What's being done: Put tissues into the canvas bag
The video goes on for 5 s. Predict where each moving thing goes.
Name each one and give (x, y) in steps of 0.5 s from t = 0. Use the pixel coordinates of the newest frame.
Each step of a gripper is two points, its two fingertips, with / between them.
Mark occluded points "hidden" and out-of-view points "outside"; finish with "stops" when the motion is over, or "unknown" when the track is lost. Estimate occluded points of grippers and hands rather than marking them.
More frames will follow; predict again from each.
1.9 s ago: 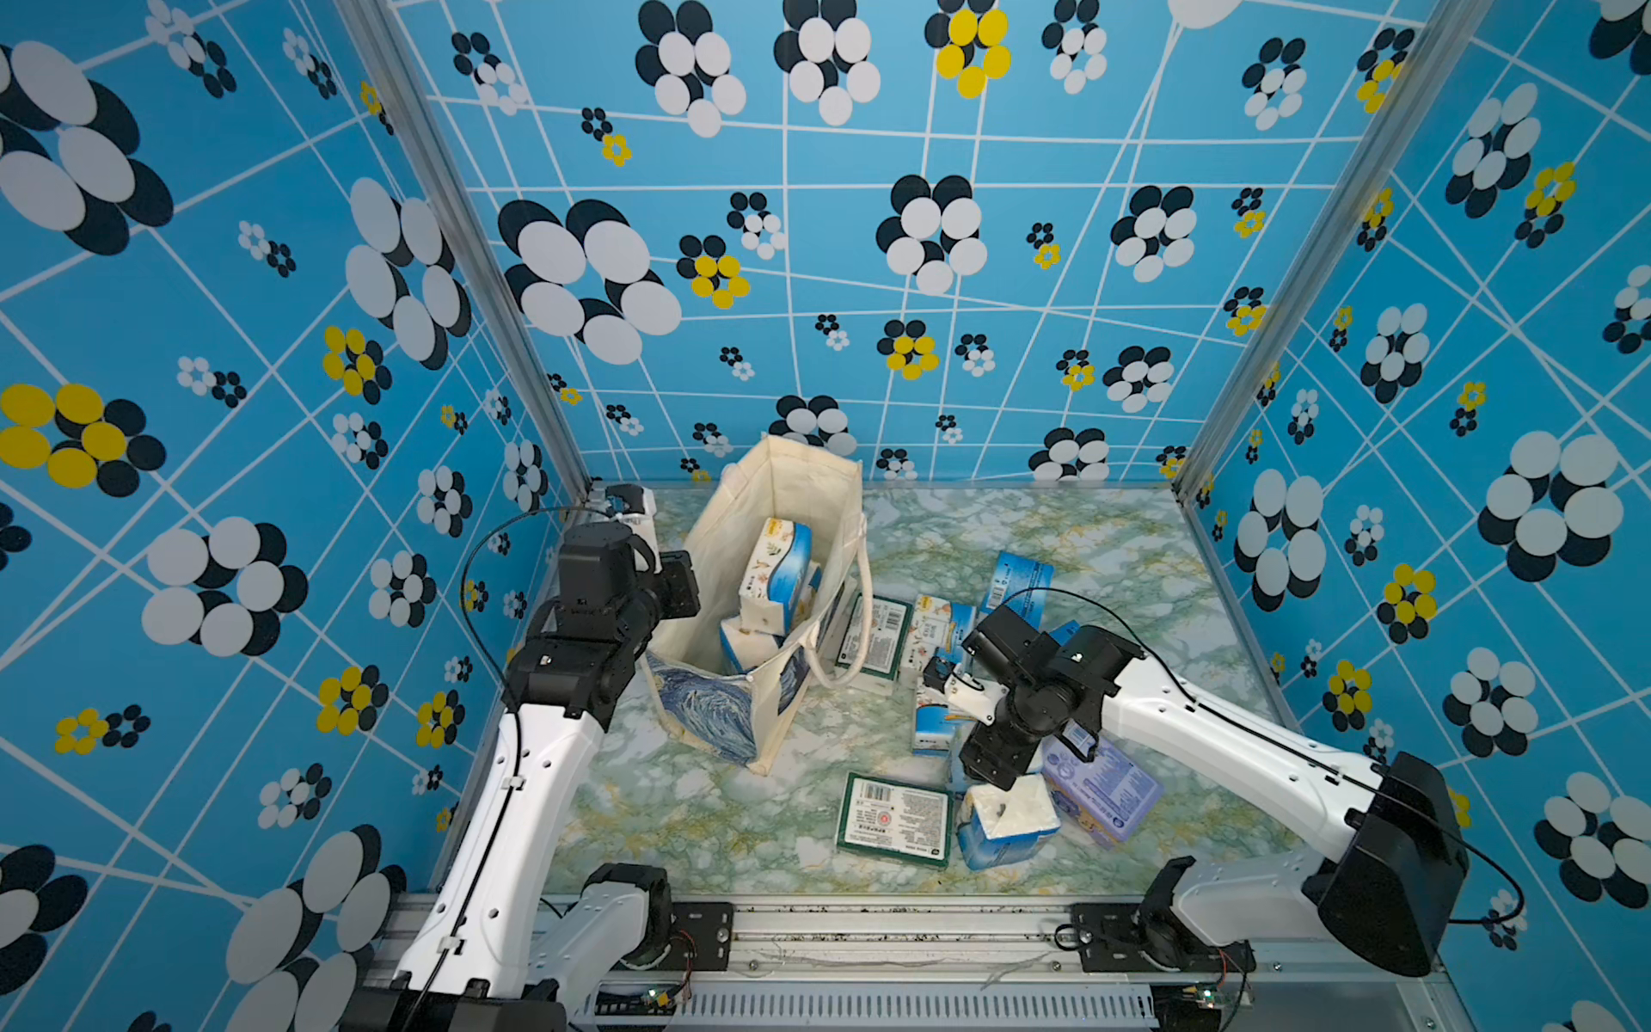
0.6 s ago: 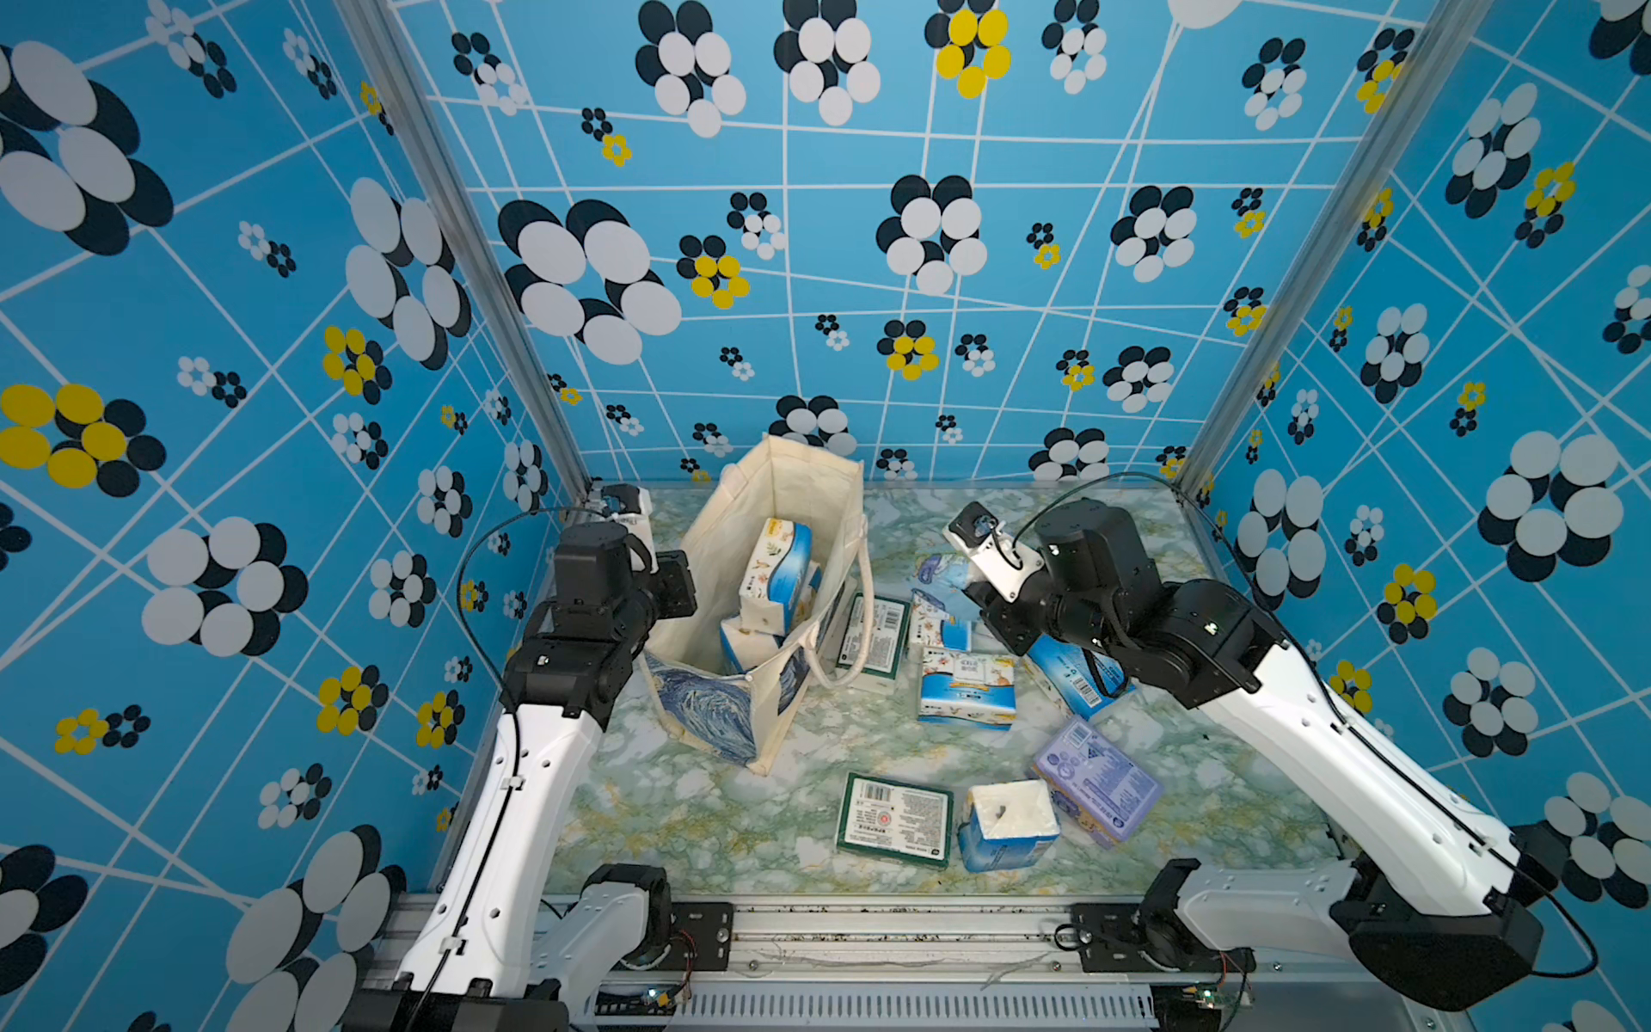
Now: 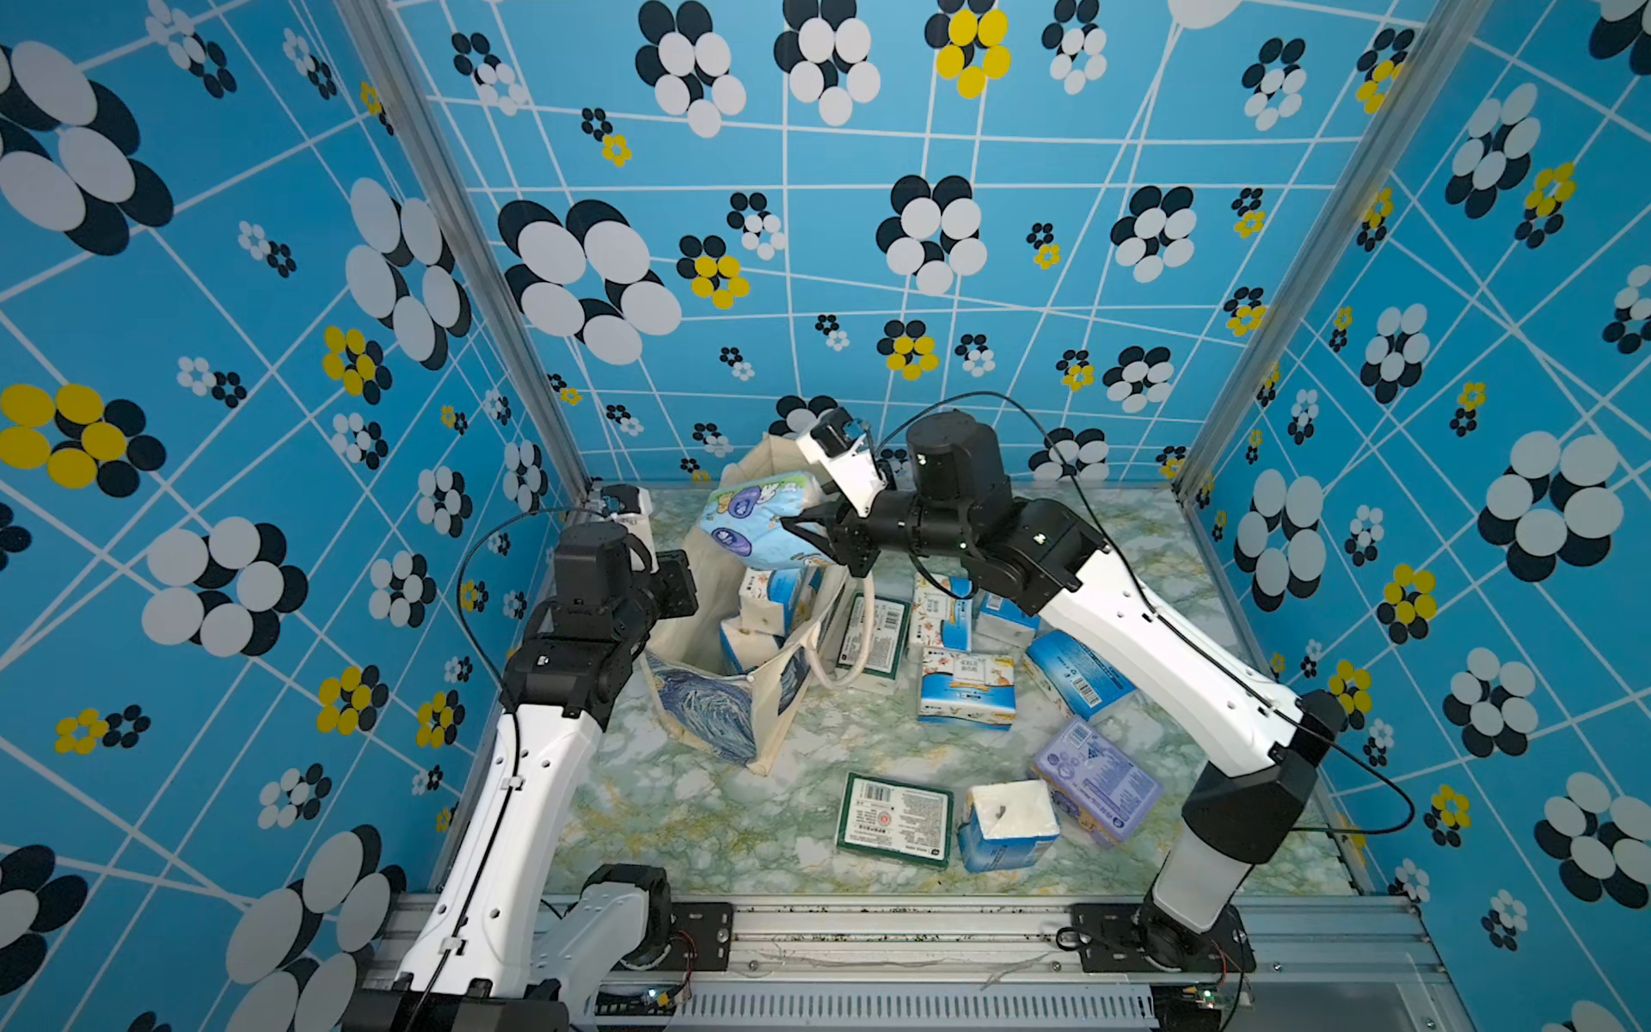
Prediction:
light blue patterned tissue pack: (761, 519) (730, 617) (732, 634) (721, 641) (715, 644) (716, 642) (715, 641) (694, 635) stops
robot's left gripper: (678, 557)/(680, 557) (678, 556)/(680, 555) (678, 552)/(680, 551) (675, 553)/(677, 552) (671, 553)/(673, 553) (670, 549)/(672, 548) (666, 548)/(678, 547) (644, 532)/(681, 530) (814, 606)/(861, 653) (948, 746)/(973, 820) (994, 781)/(1017, 860)
robot's right gripper: (785, 521)/(798, 504) (736, 601)/(747, 583) (730, 642)/(747, 614) (727, 611)/(766, 563) (829, 533)/(867, 523) (846, 563)/(880, 557) (882, 580)/(927, 565) (964, 616)/(1021, 597) (991, 605)/(1046, 607) (977, 603)/(1027, 610) (975, 601)/(1024, 608)

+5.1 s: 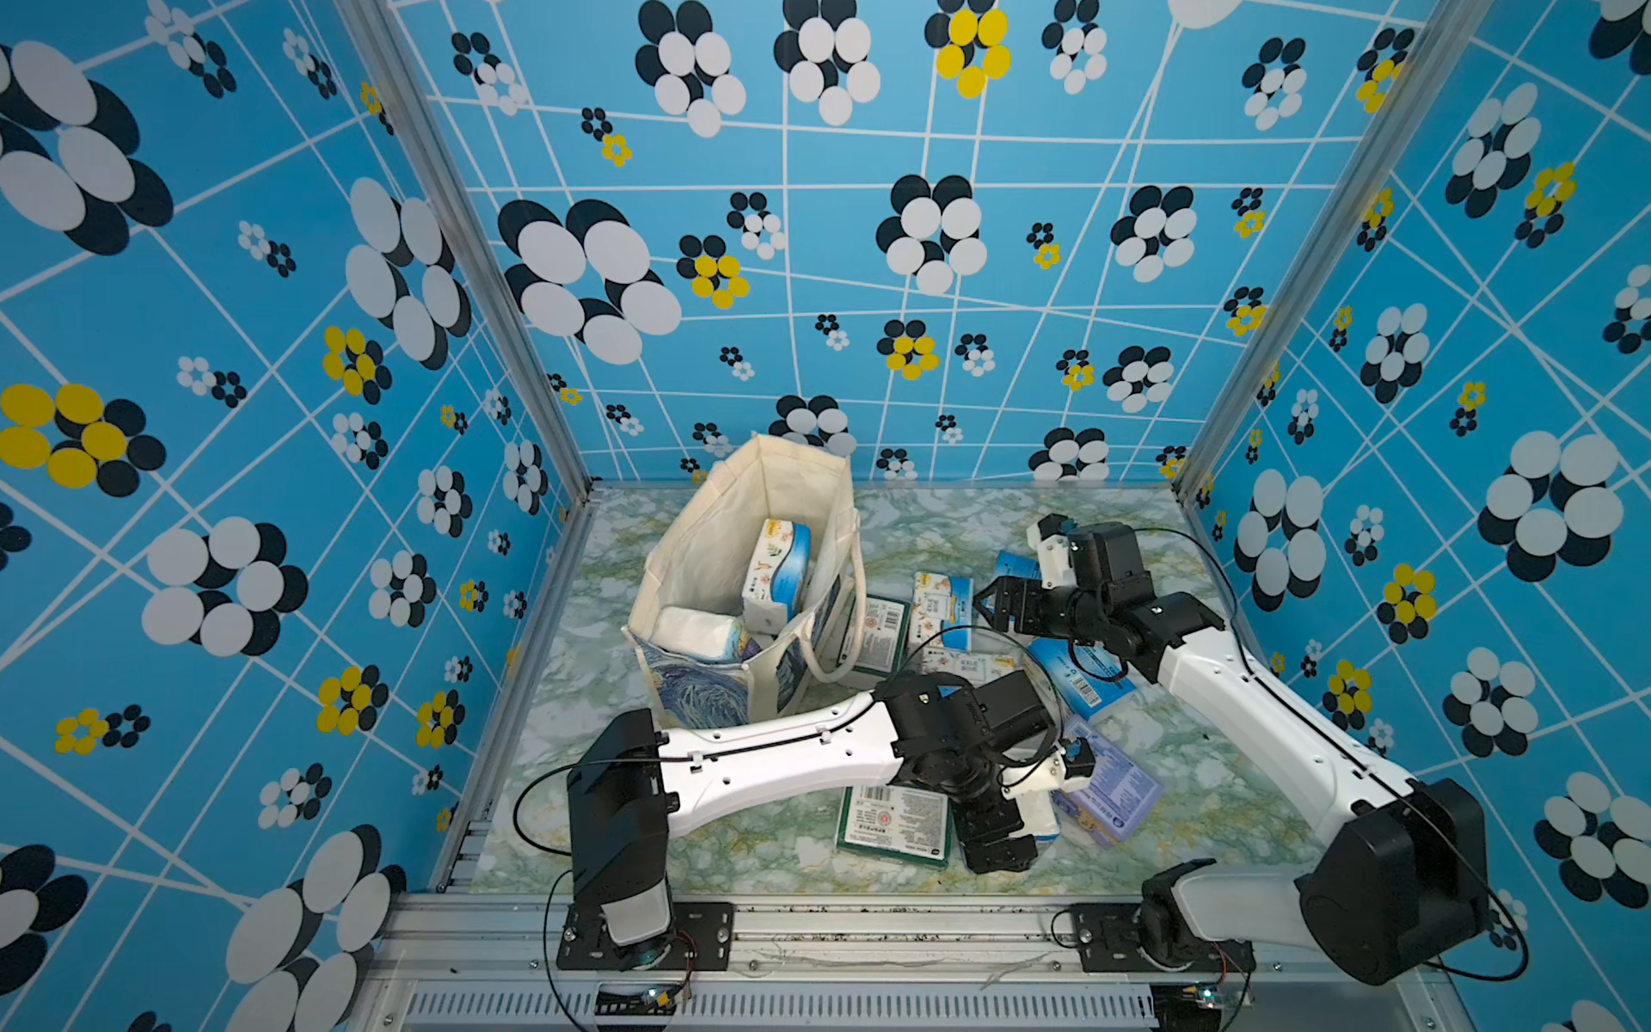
blue tissue pack with white top: (1009, 823) (1003, 797) (998, 771) (993, 746) (890, 647) (787, 548) (740, 507) (740, 524) (733, 560) (717, 591) (717, 591)
robot's left gripper: (1001, 787)/(1023, 867) (996, 777)/(1019, 854) (1002, 800)/(1015, 844) (987, 727)/(994, 748) (831, 541)/(850, 555) (757, 519)/(778, 527) (722, 499)/(743, 505) (729, 515)/(750, 520) (717, 533)/(760, 544) (646, 490)/(698, 492) (603, 571)/(644, 565)
robot's right gripper: (975, 601)/(1024, 608) (977, 600)/(1025, 607) (978, 602)/(1026, 609) (978, 602)/(1026, 609) (973, 591)/(1019, 597) (894, 562)/(935, 557) (831, 557)/(872, 553) (816, 542)/(851, 540) (820, 550)/(853, 546) (821, 553)/(855, 546) (867, 579)/(908, 552)

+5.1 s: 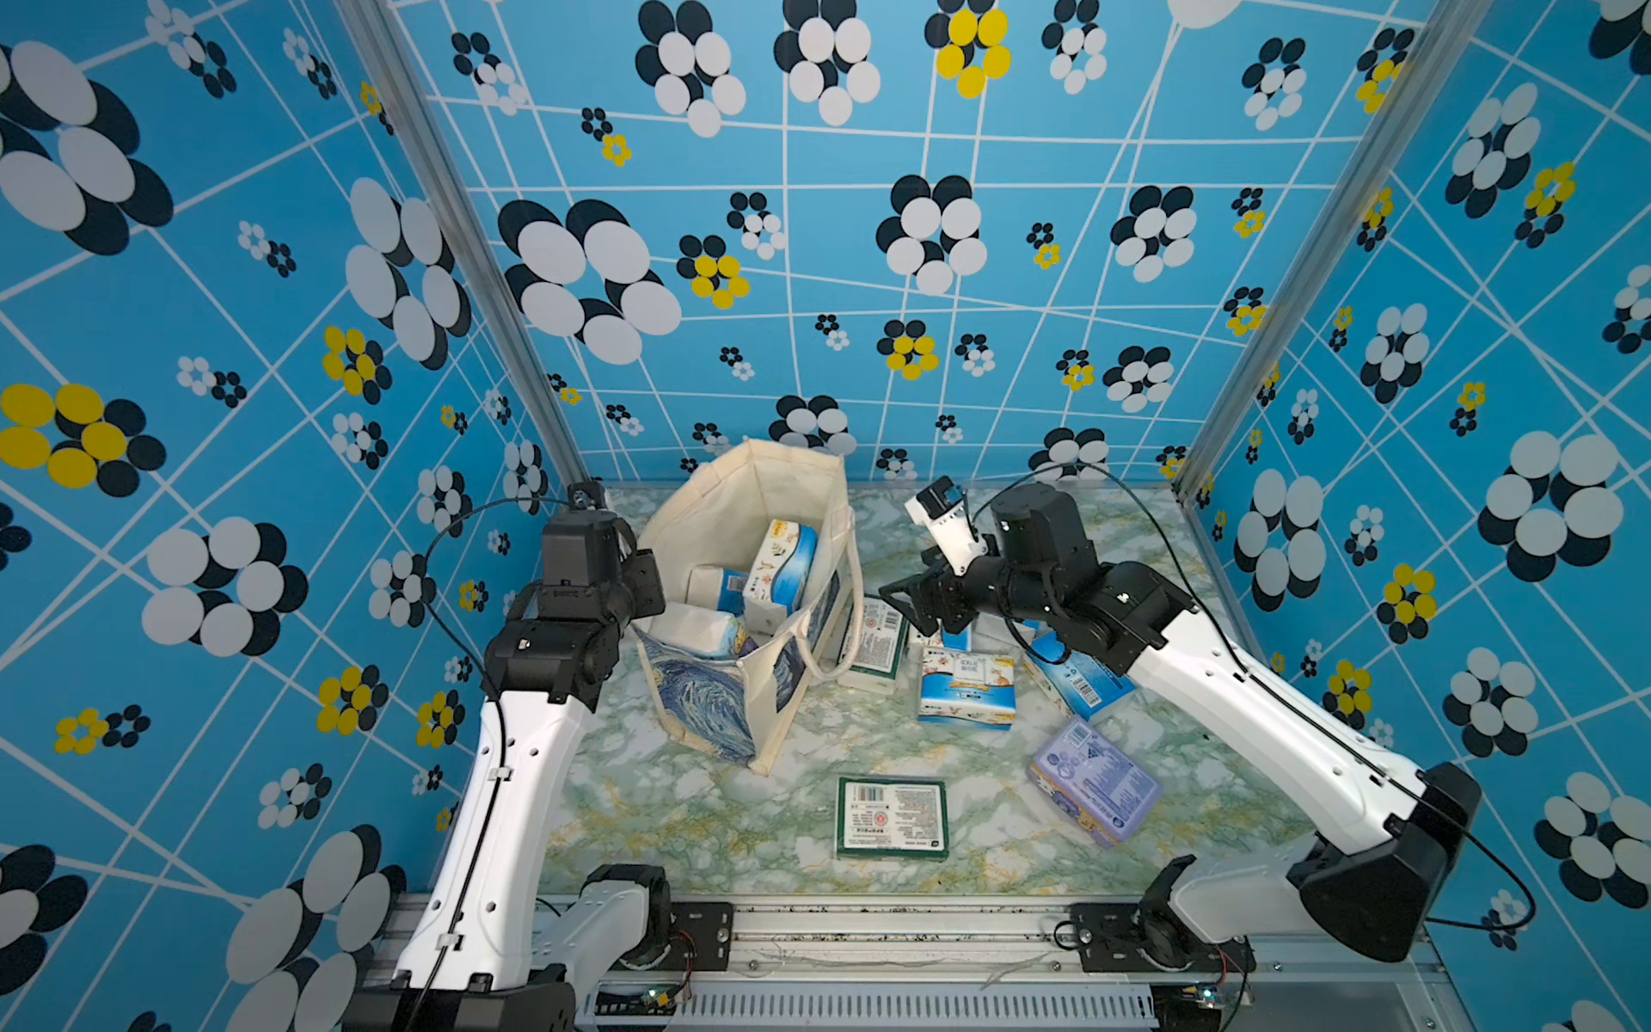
green and white tissue pack: (893, 815) (893, 815) (893, 815) (892, 815) (890, 807) (886, 744) (864, 658) (758, 497) (731, 474) (729, 489) (724, 516)
robot's left gripper: (606, 571)/(646, 564) (631, 573)/(650, 569) (634, 571)/(654, 567) (636, 569)/(655, 565) (637, 569)/(657, 565) (638, 568)/(658, 565) (642, 565)/(661, 561) (655, 561)/(674, 558) stops
robot's right gripper: (882, 594)/(922, 560) (895, 767)/(917, 708) (887, 841)/(898, 768) (889, 858)/(896, 782) (881, 853)/(885, 785) (884, 830)/(887, 792) (861, 694)/(873, 649) (741, 499)/(770, 465) (717, 481)/(750, 467) stops

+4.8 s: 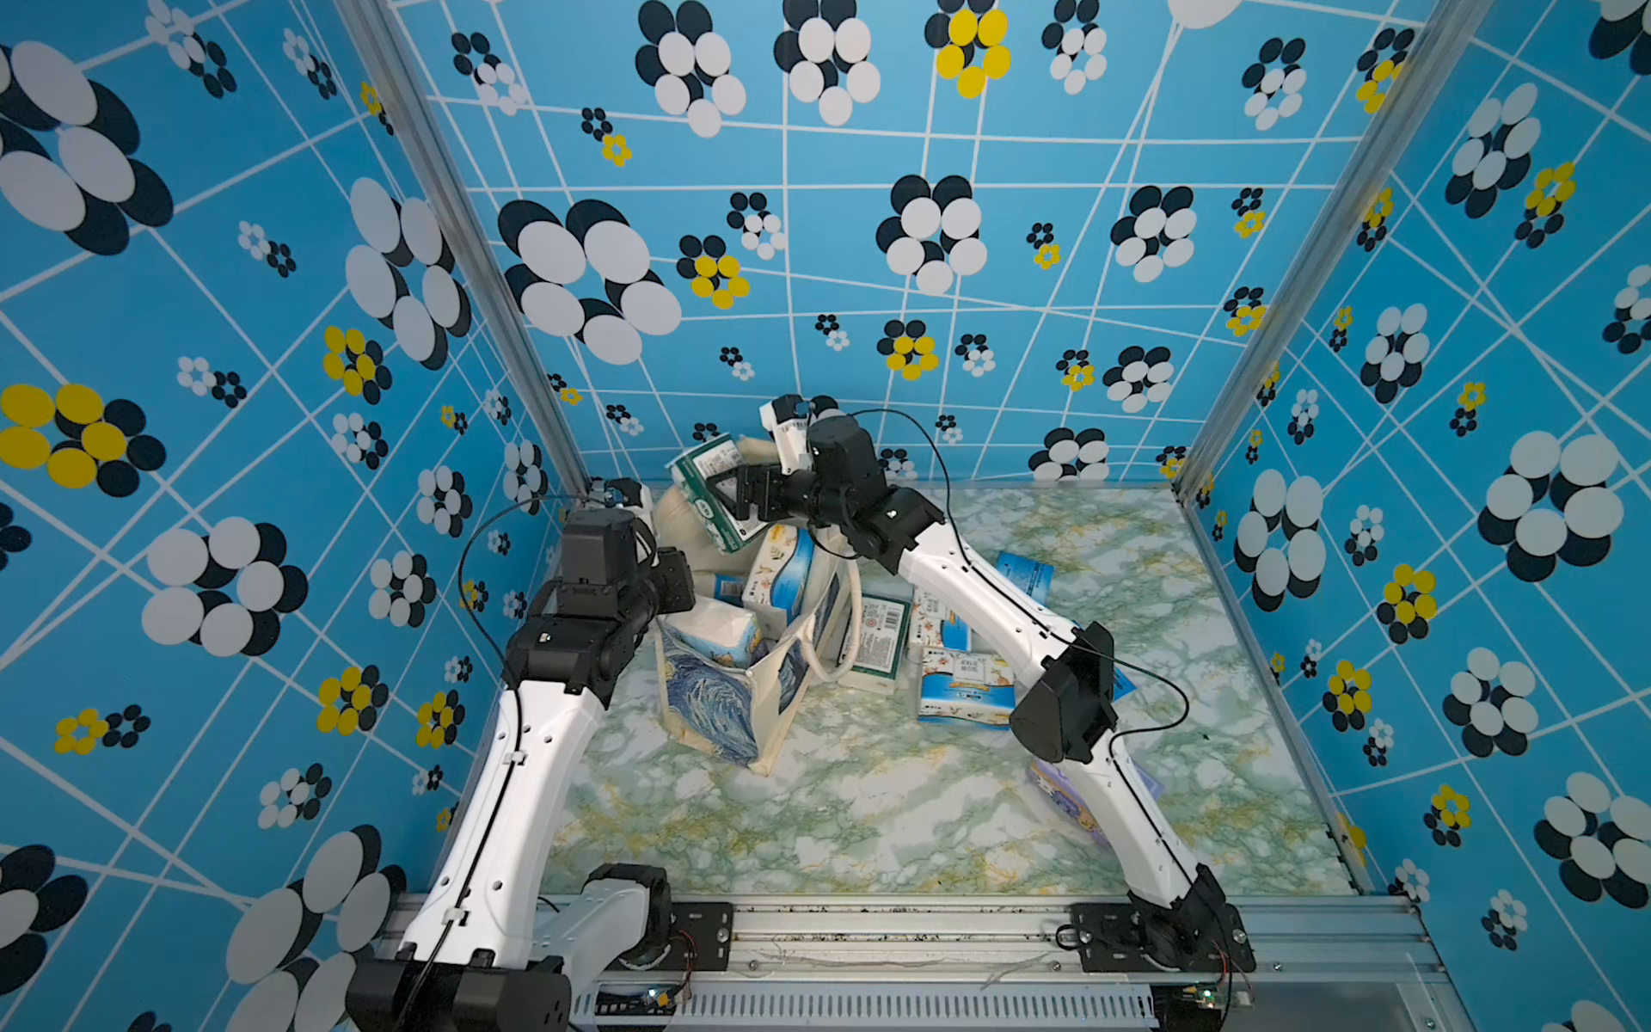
green and white tissue pack: (720, 490) (730, 555) (730, 555) hidden (730, 555) (730, 555) (730, 555) (730, 555) (720, 555) (705, 555) hidden
purple tissue pack: (1096, 779) (1096, 779) (1096, 779) (1096, 779) (1096, 779) (1096, 779) (1093, 779) (1084, 779) (1006, 707) (989, 690) (988, 689)
blue, white and orange tissue pack: (942, 617) (942, 617) (942, 617) (942, 617) (942, 617) hidden hidden hidden hidden (921, 565) (921, 565)
blue, white and orange tissue pack: (967, 689) (967, 689) (967, 689) (967, 689) (967, 689) (967, 689) (967, 689) (967, 689) (927, 655) (914, 638) (913, 635)
green and white tissue pack: (872, 635) (872, 635) (872, 635) (872, 635) (872, 635) hidden hidden hidden hidden hidden (836, 611)
robot's left gripper: (663, 561)/(683, 559) (659, 559)/(679, 557) (626, 551)/(656, 548) (731, 533)/(756, 539) (932, 570)/(951, 583) (1023, 640)/(1039, 656) (1010, 650)/(1026, 666) (981, 630)/(998, 645) (964, 614)/(982, 628) (957, 608)/(979, 627) (729, 525)/(805, 542)
robot's right gripper: (709, 482)/(753, 477) (732, 489)/(782, 473) (862, 489)/(923, 460) (1054, 609)/(1121, 596) (1091, 709)/(1114, 706) (1114, 767)/(1142, 770) (1124, 795)/(1151, 797) (1085, 781)/(1104, 782) (1000, 703)/(1015, 706) (970, 662)/(1019, 663) (965, 666)/(1022, 652)

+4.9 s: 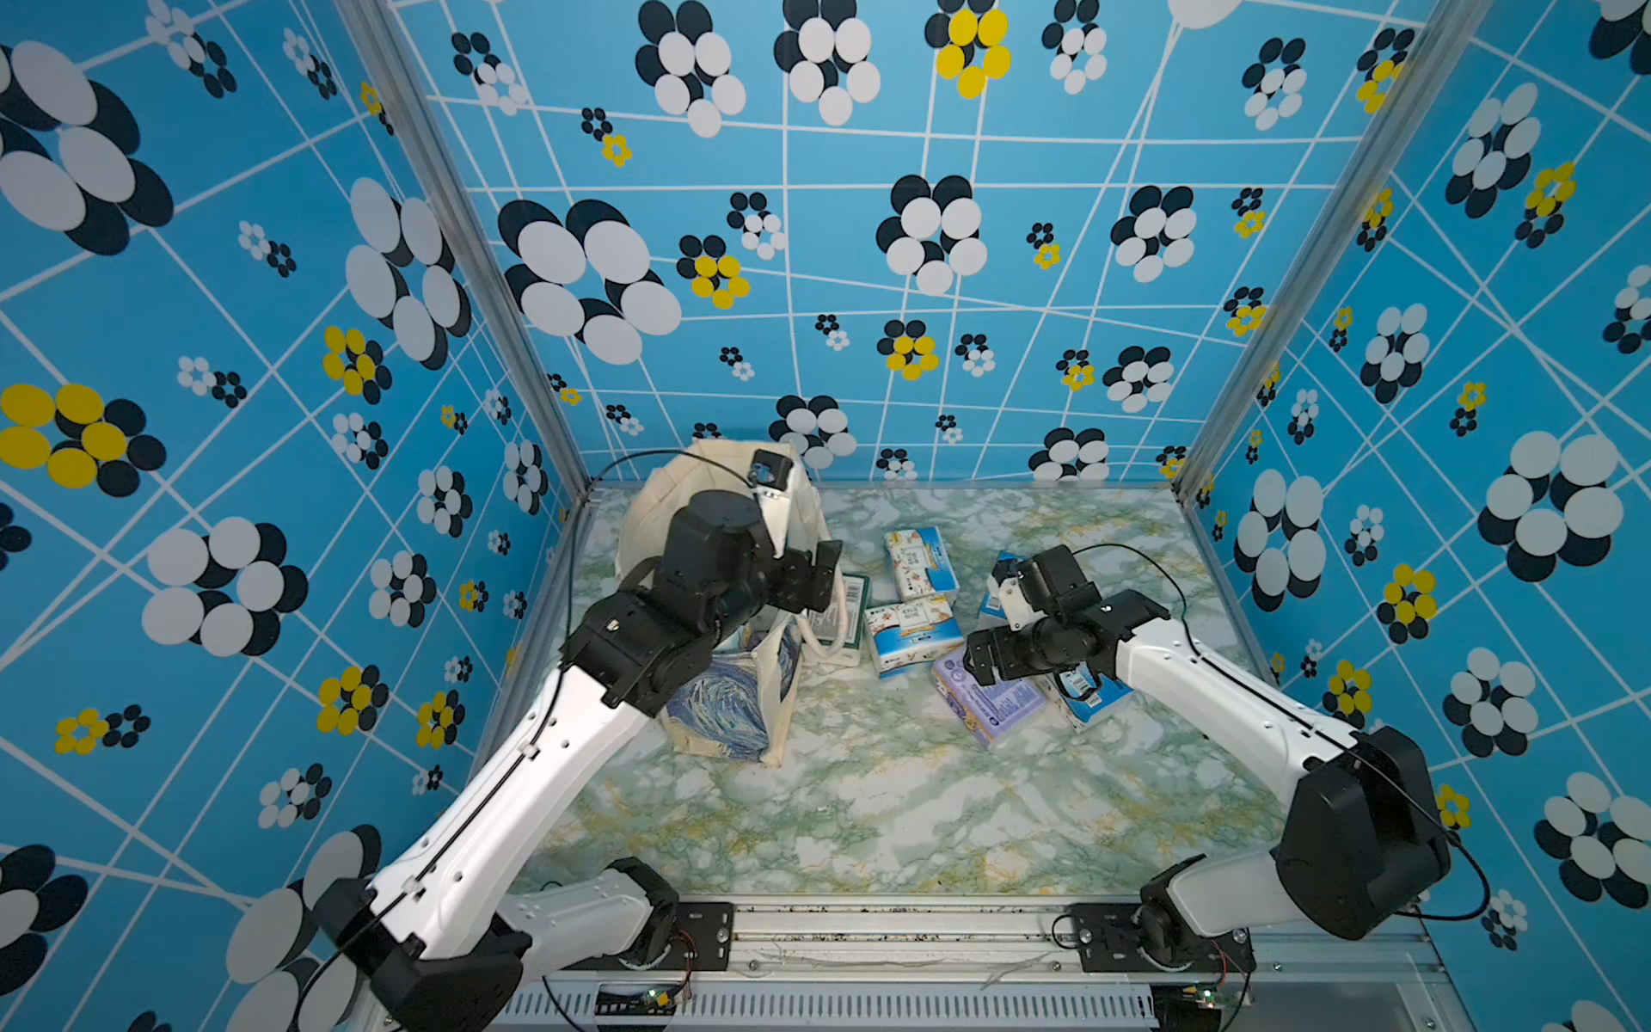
blue, white and orange tissue pack: (921, 565) (921, 565) (921, 565) (921, 565) (923, 566) (918, 540) (880, 436) (740, 457) (702, 470) (705, 505) (699, 546)
robot's left gripper: (770, 526)/(841, 548) (620, 572)/(698, 565) (630, 584)/(705, 573) (623, 584)/(698, 572) (587, 580)/(661, 559) (594, 559)/(651, 535) (615, 546)/(639, 537) (658, 531)/(670, 528) (674, 530)/(687, 527) (660, 532)/(674, 529) (657, 531)/(671, 529)
robot's right gripper: (966, 664)/(1024, 652) (932, 656)/(982, 634) (900, 564)/(956, 559) (896, 566)/(951, 561) (900, 573)/(939, 570) (923, 555)/(952, 553) (877, 451)/(903, 449) (745, 469)/(766, 467) (703, 481)/(730, 478) (702, 506)/(755, 494) (755, 484)/(817, 460)

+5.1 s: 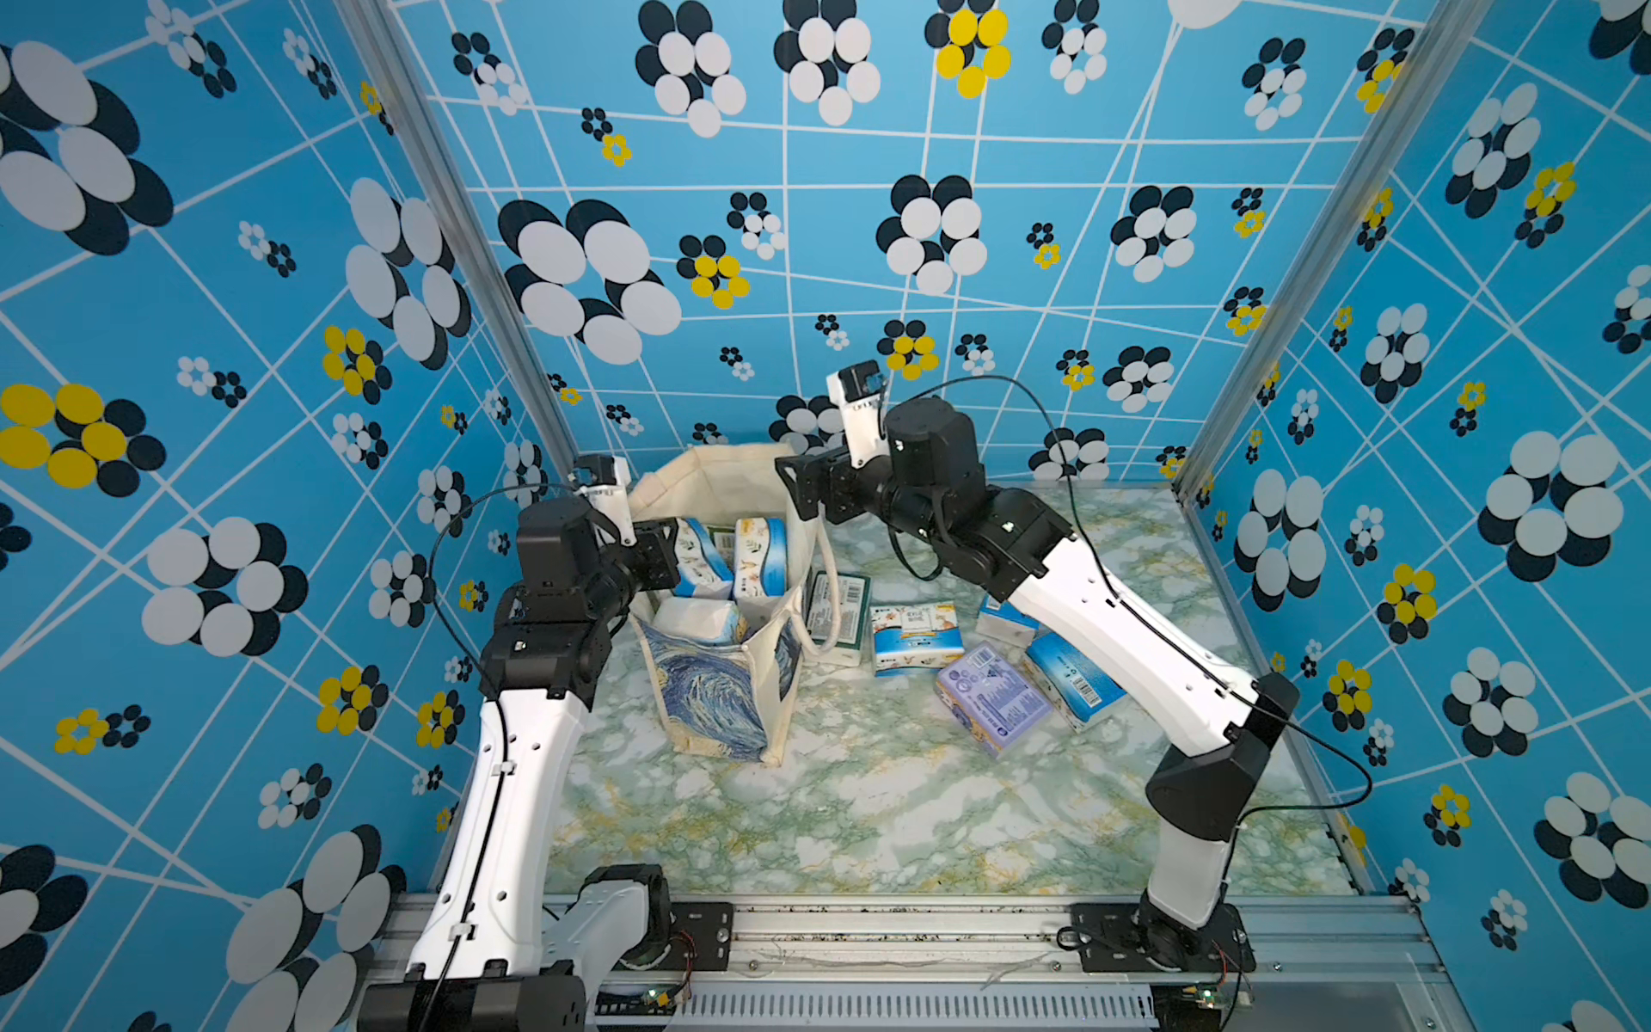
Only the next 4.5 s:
blue tissue pack with white sides: (1078, 671) (1078, 671) (1078, 671) (1078, 671) (1078, 671) (1081, 671) (1084, 666) (1080, 622) (948, 508) (805, 439)
robot's left gripper: (662, 524)/(676, 523) (684, 535)/(709, 535) (690, 547)/(717, 549) (709, 551)/(735, 554) (712, 552)/(738, 555) (711, 552)/(737, 555) (698, 550)/(726, 552) (571, 559)/(638, 542) (584, 552)/(636, 534) (625, 534)/(653, 525)
robot's right gripper: (779, 464)/(842, 442) (809, 521)/(868, 502) (917, 567)/(978, 549) (1020, 641)/(1085, 626) (1043, 665)/(1109, 655) (1048, 666)/(1113, 658) (1047, 672)/(1102, 671) (1058, 621)/(1098, 625) (917, 504)/(949, 497) (782, 436)/(809, 428)

